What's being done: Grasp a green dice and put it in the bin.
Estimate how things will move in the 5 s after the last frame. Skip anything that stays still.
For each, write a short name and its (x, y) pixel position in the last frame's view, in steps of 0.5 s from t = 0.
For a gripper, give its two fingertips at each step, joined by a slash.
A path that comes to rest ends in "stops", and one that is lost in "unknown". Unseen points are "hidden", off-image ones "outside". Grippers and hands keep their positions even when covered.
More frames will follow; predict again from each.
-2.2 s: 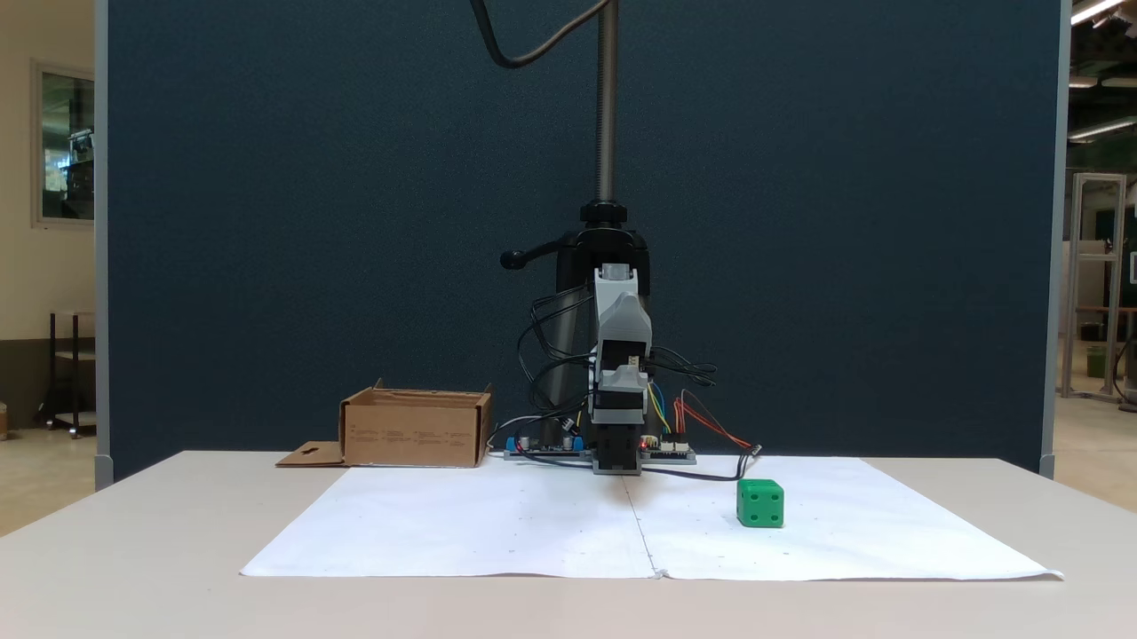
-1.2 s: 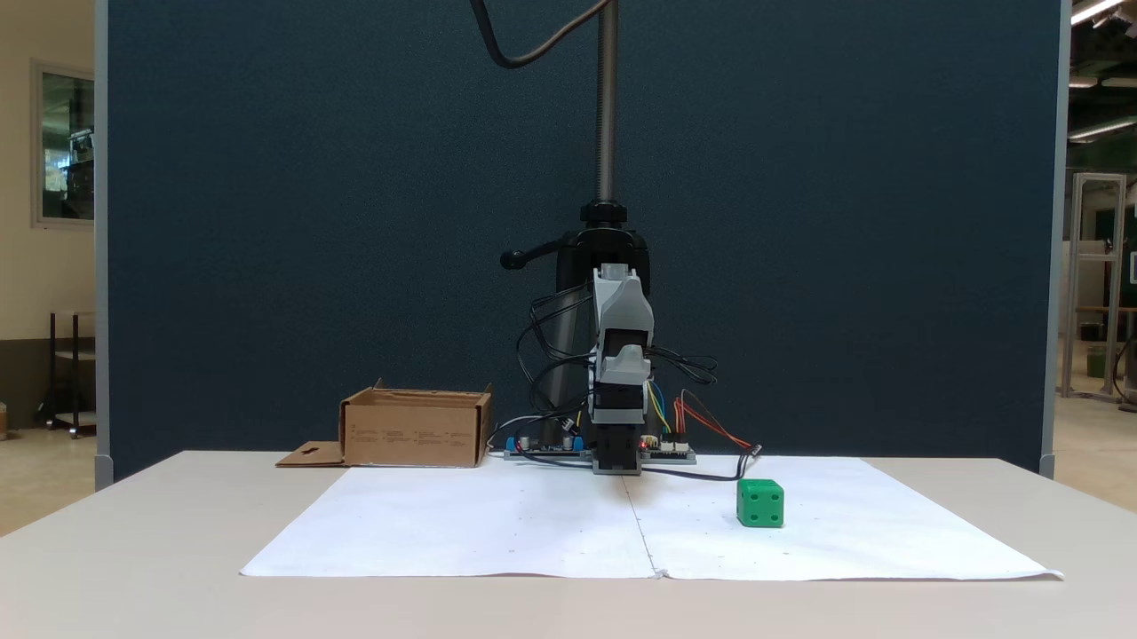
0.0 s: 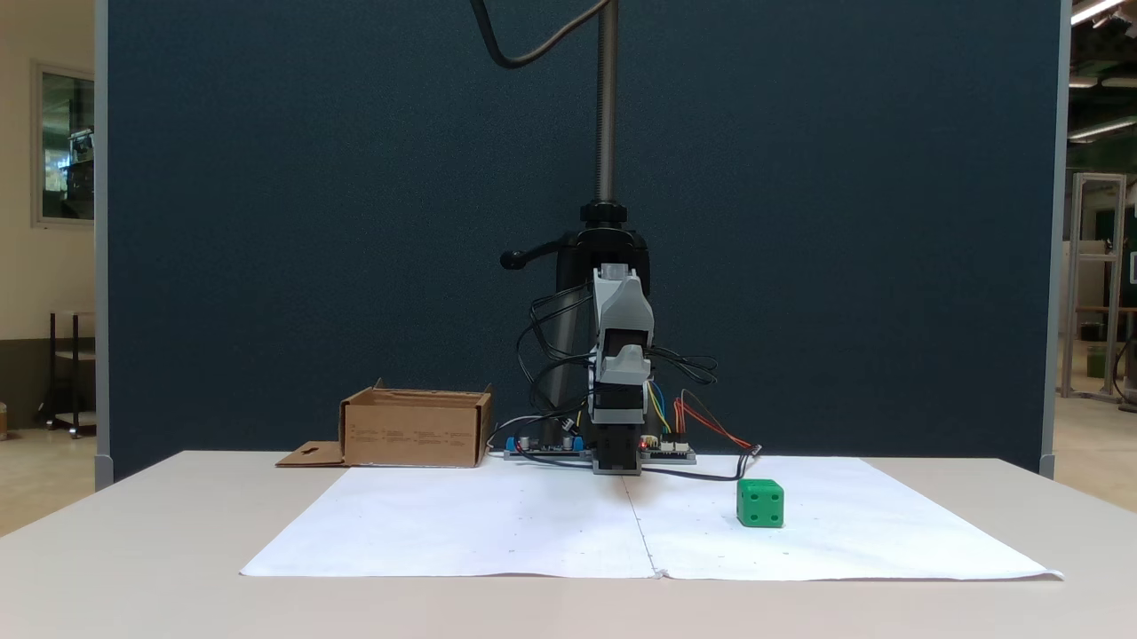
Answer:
gripper: (634, 257)/(635, 304) (635, 262)/(635, 310) (636, 268)/(635, 317) (636, 270)/(635, 320) (636, 273)/(636, 325) (639, 279)/(638, 332) (639, 279)/(638, 332) (639, 282)/(638, 335) (639, 282)/(638, 335) (639, 285)/(638, 339) (661, 238)/(664, 300)

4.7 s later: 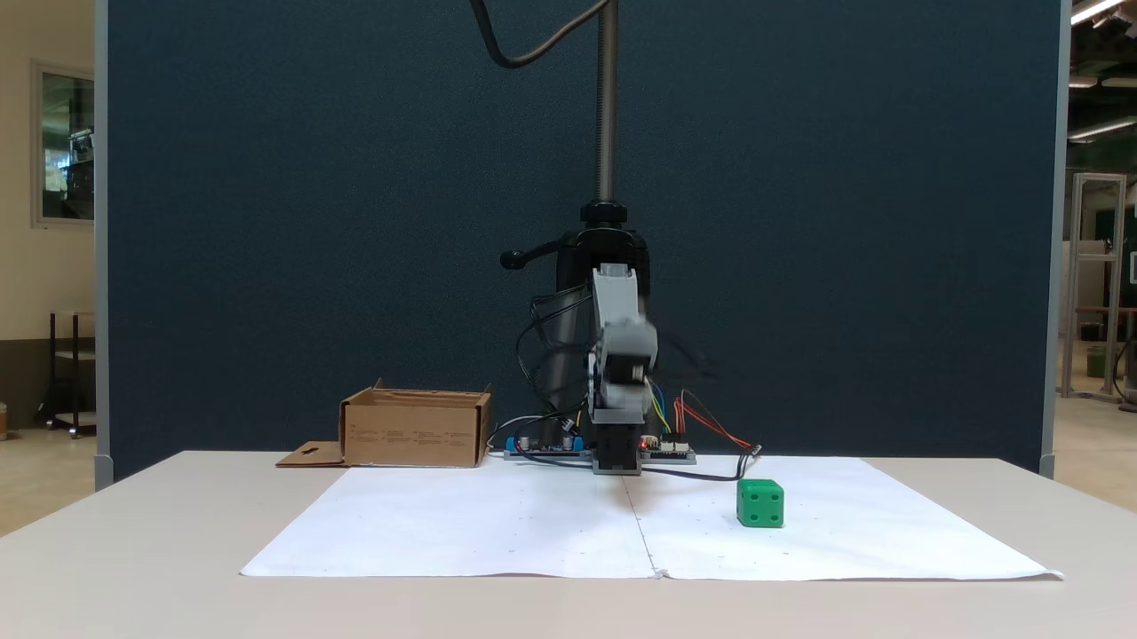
gripper: (643, 282)/(642, 340) (680, 223)/(688, 285) (715, 315)/(714, 354) (729, 363)/(724, 379) (770, 390)/(761, 402) (770, 397)/(763, 408) (779, 425)/(772, 431) (798, 459)/(788, 460) (804, 486)/(794, 483) (803, 518)/(792, 509) (806, 529)/(794, 520)

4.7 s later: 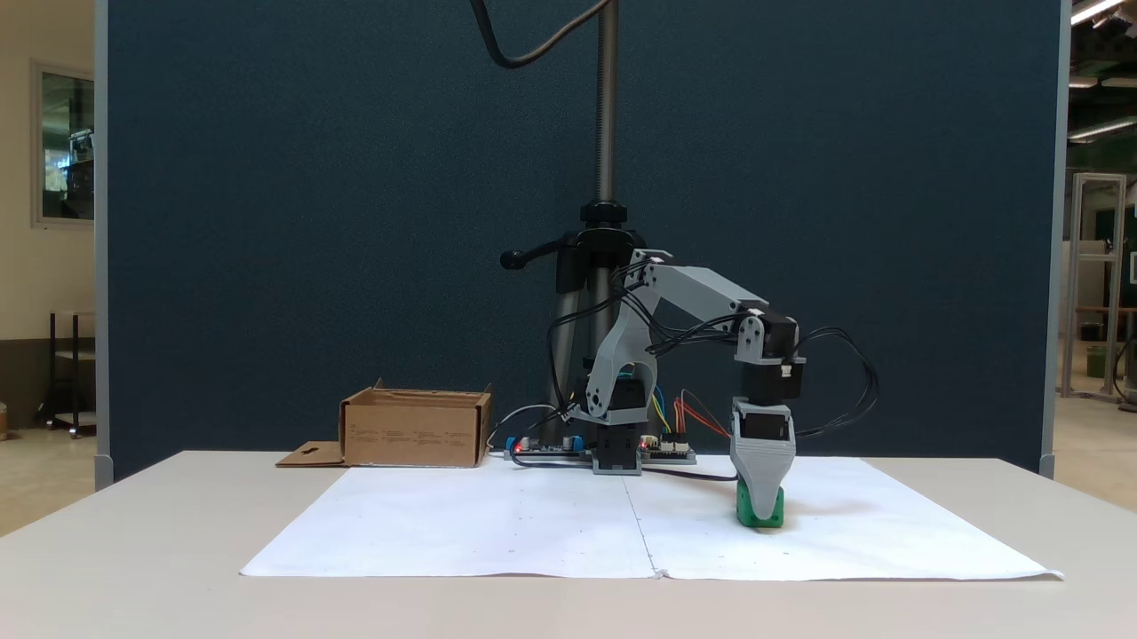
green dice: (760, 504) (760, 504) (760, 504) (757, 502) (734, 469) (661, 385) (529, 303) (439, 290) (418, 325) hidden hidden
gripper: (804, 522)/(793, 514) (805, 531)/(794, 522) (801, 532)/(790, 523) (800, 532)/(794, 527) (769, 489)/(770, 489) (674, 370)/(680, 387) (497, 248)/(511, 274) (364, 274)/(386, 292) (371, 324)/(392, 336) (362, 348)/(399, 362) (338, 293)/(382, 320)

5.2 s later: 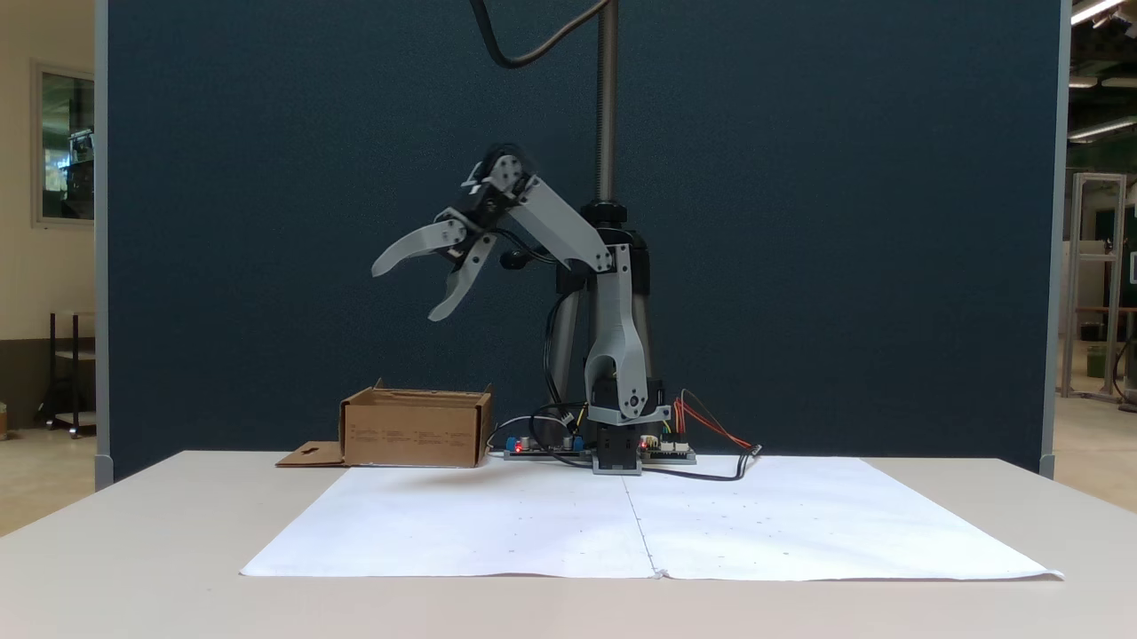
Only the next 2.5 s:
gripper: (347, 248)/(390, 287) (532, 193)/(547, 257) (625, 225)/(619, 291) (628, 383)/(625, 435) (637, 413)/(633, 467) (635, 313)/(635, 376)

